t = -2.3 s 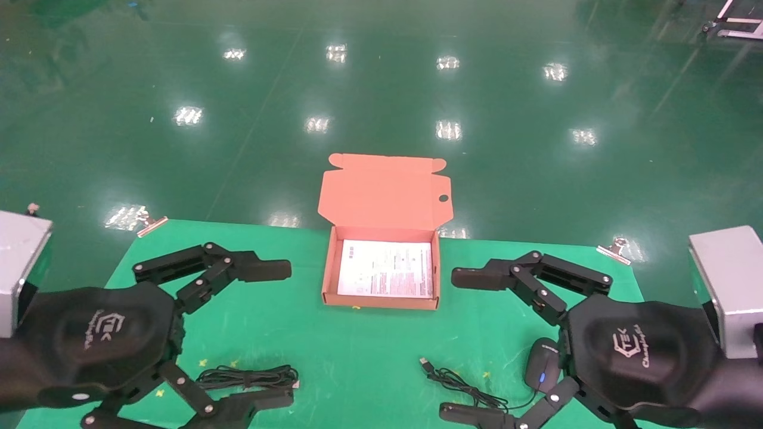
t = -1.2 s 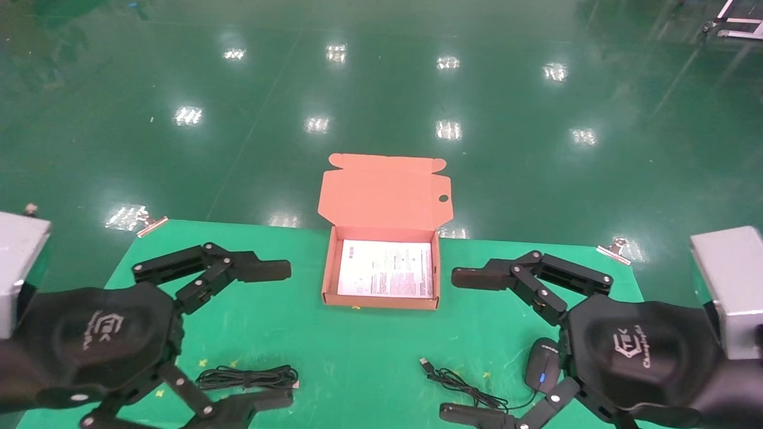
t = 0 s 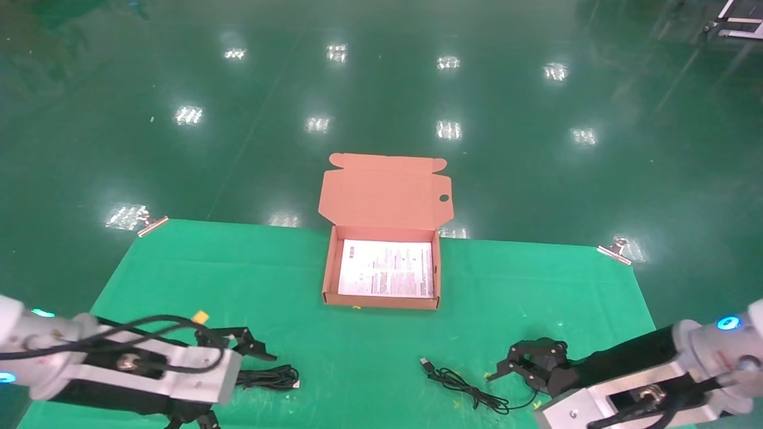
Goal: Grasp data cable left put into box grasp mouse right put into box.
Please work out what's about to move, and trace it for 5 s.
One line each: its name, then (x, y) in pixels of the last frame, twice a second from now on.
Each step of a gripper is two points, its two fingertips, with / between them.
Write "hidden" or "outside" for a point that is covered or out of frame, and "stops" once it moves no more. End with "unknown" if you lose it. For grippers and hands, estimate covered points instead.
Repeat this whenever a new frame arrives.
coiled black data cable: (247, 378) (247, 378) (247, 378) (247, 378) (247, 378) (247, 378) (248, 377) (250, 367) (252, 324) (254, 282) (258, 233)
black wired mouse: (542, 365) (542, 365) (542, 365) (542, 365) (542, 365) (542, 365) (542, 365) (538, 357) (516, 320) (493, 283) (464, 243)
robot's left gripper: outside/(264, 375) (230, 423)/(246, 367) (238, 417)/(243, 365) (246, 406)/(244, 360) (243, 403)/(241, 359) (233, 400)/(232, 356) (235, 397)/(235, 360) (239, 389)/(238, 369) (239, 383)/(239, 376) (233, 348)/(233, 342) (251, 239)/(251, 233)
robot's right gripper: outside/(499, 389) outside/(505, 380) outside/(495, 383) outside/(484, 379) (489, 425)/(483, 376) (486, 427)/(480, 378) (485, 423)/(480, 380) (483, 415)/(479, 389) (482, 405)/(481, 397) (500, 330)/(501, 327) (460, 179)/(461, 176)

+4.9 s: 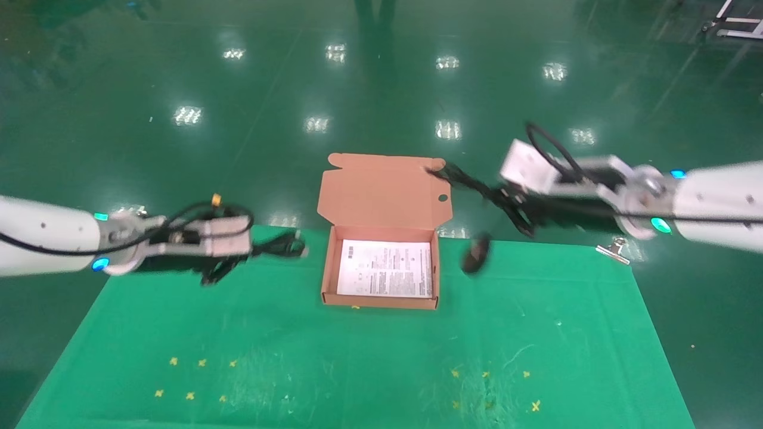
coiled black data cable: (255, 248) (270, 173) (259, 155) (232, 174) (216, 186) (216, 186) (217, 186) (224, 189) (272, 210) (338, 236) (376, 253)
black wired mouse: (476, 254) (419, 201) (391, 200) (384, 233) (372, 259) (360, 275) (367, 283) stops
robot's left gripper: (245, 261)/(245, 256) (261, 171)/(260, 166) (241, 175)/(240, 169) (202, 199)/(201, 193) (198, 201)/(197, 195) (198, 201)/(197, 195) (198, 201)/(197, 195) (202, 203)/(201, 197) (255, 221)/(255, 216) (322, 241)/(322, 236) (362, 261)/(362, 256)
robot's right gripper: (477, 206)/(478, 203) (405, 116)/(406, 113) (383, 126)/(384, 123) (365, 177)/(366, 174) (349, 209)/(349, 206) (358, 229)/(359, 226) (377, 253)/(378, 251) (376, 259)/(378, 255) (401, 249)/(408, 237) (469, 240)/(484, 212) (516, 241)/(540, 200)

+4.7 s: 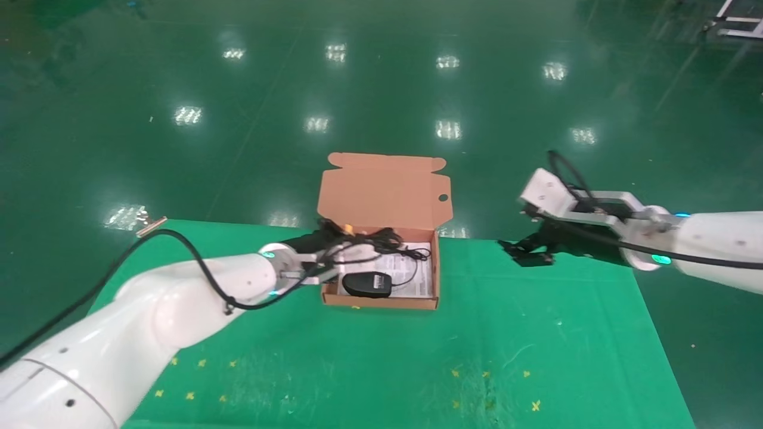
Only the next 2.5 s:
coiled black data cable: (361, 244) (385, 259) (383, 260) (373, 262) stops
robot's left gripper: (342, 249)/(342, 244) (369, 266)/(369, 261) (372, 269)/(373, 261) (371, 235)/(370, 216) (366, 223)/(360, 189) (360, 256)/(346, 215)
robot's right gripper: (493, 240)/(512, 206) (523, 241)/(548, 198) (524, 241)/(549, 197) (536, 202)/(563, 155) (538, 188)/(566, 138) (508, 237)/(533, 191)

